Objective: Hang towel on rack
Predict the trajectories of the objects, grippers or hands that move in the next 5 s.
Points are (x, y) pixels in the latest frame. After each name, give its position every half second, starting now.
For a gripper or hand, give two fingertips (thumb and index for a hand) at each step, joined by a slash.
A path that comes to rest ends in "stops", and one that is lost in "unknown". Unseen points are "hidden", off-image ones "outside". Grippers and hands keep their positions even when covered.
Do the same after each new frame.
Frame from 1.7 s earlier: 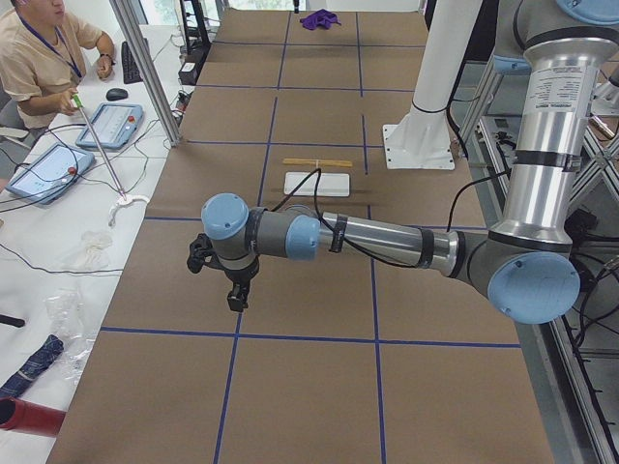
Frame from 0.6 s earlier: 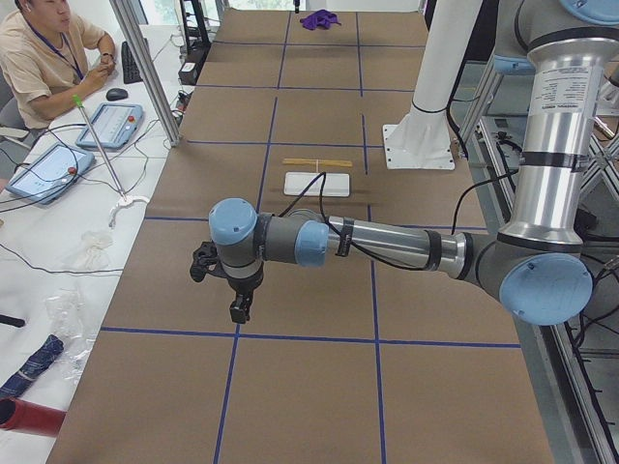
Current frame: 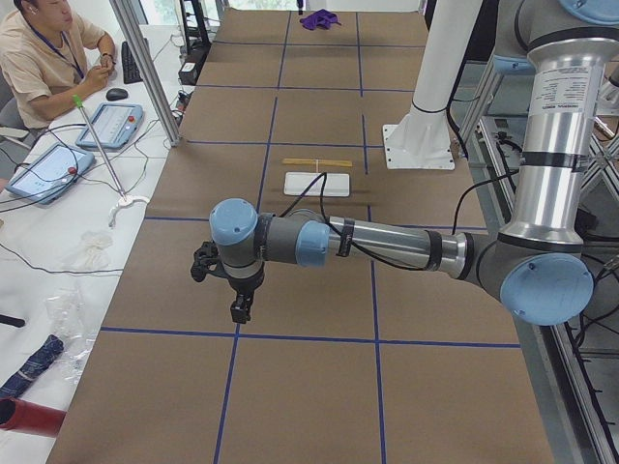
hand on the left: (102, 67)/(109, 69) (102, 67)/(109, 69) (98, 65)/(105, 65) (88, 58)/(92, 54) (85, 61)/(89, 57) (93, 65)/(99, 64) (101, 69)/(108, 71) stops
robot's left gripper: (246, 318)/(257, 285) (246, 318)/(257, 285) (247, 310)/(258, 277) (242, 305)/(255, 273) (243, 306)/(256, 274) (243, 305)/(256, 273) (242, 304)/(256, 273) (242, 304)/(256, 272) (242, 303)/(255, 271) (242, 302)/(255, 271) (237, 298)/(253, 268)
robot's right gripper: (300, 13)/(298, 5) (302, 13)/(299, 5) (304, 15)/(302, 7) (314, 18)/(311, 9) (324, 22)/(321, 13) (329, 24)/(327, 16) (327, 27)/(325, 19) (327, 28)/(325, 21) (326, 26)/(325, 24) (320, 20)/(320, 20) outside

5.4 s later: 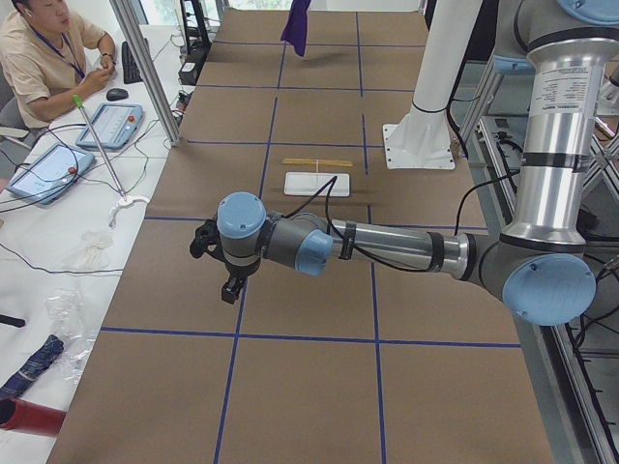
purple towel: (296, 25) (293, 48) (291, 71) (294, 94) (299, 101) (303, 107) stops
hand on the left: (103, 69)/(111, 71) (103, 70)/(111, 72) (103, 70)/(111, 72) (100, 66)/(107, 67) (80, 46)/(86, 42) (64, 28)/(68, 20) (61, 24)/(64, 15) (59, 20)/(61, 10) (84, 44)/(90, 39) (101, 62)/(109, 61) (101, 66)/(108, 65)
robot's left gripper: (235, 296)/(251, 266) (228, 285)/(243, 255) (237, 237)/(244, 208) (260, 162)/(256, 135) (281, 119)/(269, 95) (295, 101)/(282, 81) (305, 90)/(291, 72) (305, 86)/(293, 71) (300, 79)/(299, 78) stops
robot's right gripper: outside outside (293, 31)/(293, 31) (299, 60)/(299, 60) (300, 67)/(300, 67) (302, 70)/(303, 70) (306, 73)/(306, 73) (306, 73)/(306, 73) (306, 73)/(306, 73) (305, 73)/(306, 73) (309, 65)/(310, 65)

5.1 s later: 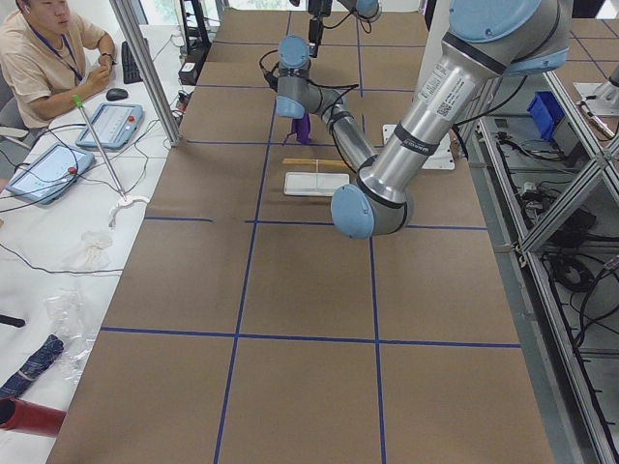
purple towel: (301, 108) (301, 112) (308, 132) (314, 154) (312, 167) hidden hidden (311, 180) stops
robot's left gripper: (300, 78)/(300, 77) (302, 79)/(302, 79) (316, 94)/(316, 94) (323, 129)/(323, 129) (320, 161)/(320, 160) (317, 179)/(317, 178) (313, 199)/(313, 196) (308, 217)/(306, 193) (302, 228)/(305, 202) (281, 264)/(293, 238) (263, 302)/(278, 274)
robot's right gripper: (312, 60)/(313, 61) (312, 41)/(316, 42) (301, 30)/(307, 31) (299, 29)/(305, 29) (299, 28)/(305, 29) (298, 27)/(305, 27) (297, 24)/(303, 25) (295, 22)/(302, 22) (296, 17)/(300, 13) (299, 9)/(297, 1) (304, 7)/outside

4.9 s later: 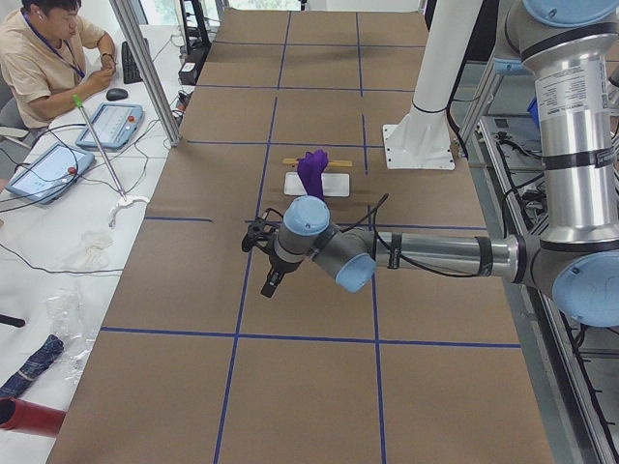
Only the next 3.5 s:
hand on the left: (103, 70)/(111, 71) (105, 70)/(113, 71) (105, 70)/(113, 71) (101, 67)/(110, 68) (82, 55)/(85, 52) (60, 42)/(57, 35) (65, 45)/(62, 38) (88, 60)/(93, 57)
robot's left gripper: (266, 292)/(281, 265) (269, 314)/(281, 283) (292, 328)/(299, 293) (293, 321)/(300, 287) (289, 314)/(298, 281) stops

